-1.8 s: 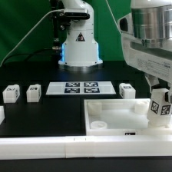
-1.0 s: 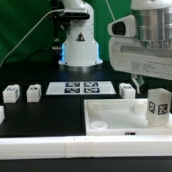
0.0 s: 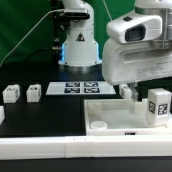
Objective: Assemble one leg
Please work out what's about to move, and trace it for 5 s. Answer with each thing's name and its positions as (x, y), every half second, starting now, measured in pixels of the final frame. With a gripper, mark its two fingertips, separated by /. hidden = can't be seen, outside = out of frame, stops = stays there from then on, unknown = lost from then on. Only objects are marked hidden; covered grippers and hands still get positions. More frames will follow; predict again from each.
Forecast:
gripper: (141, 100)/outside (150, 99)/(164, 96) (150, 98)/(166, 97) (153, 96)/(168, 99) (159, 94)/(169, 101) (157, 92)/outside (145, 93)/outside (142, 99)/outside (142, 102)/(170, 94) (149, 100)/(162, 96) (149, 99)/(164, 97)

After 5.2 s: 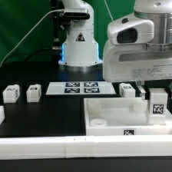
gripper: (150, 98)/(166, 98) (153, 96)/(168, 100) (158, 95)/(168, 101) (157, 94)/(169, 102) (147, 93)/outside (140, 98)/outside (141, 103)/(170, 94) (149, 100)/(163, 96) (149, 99)/(164, 97) (151, 97)/(167, 99) (156, 95)/(170, 100)

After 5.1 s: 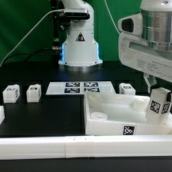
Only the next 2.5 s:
white table leg with tags: (159, 108) (161, 107) (161, 107) (150, 109) stops
white square tabletop: (128, 114) (129, 107) (128, 106) (121, 119) stops
gripper: (157, 95)/(170, 100) (167, 94)/outside outside outside outside (170, 91)/outside

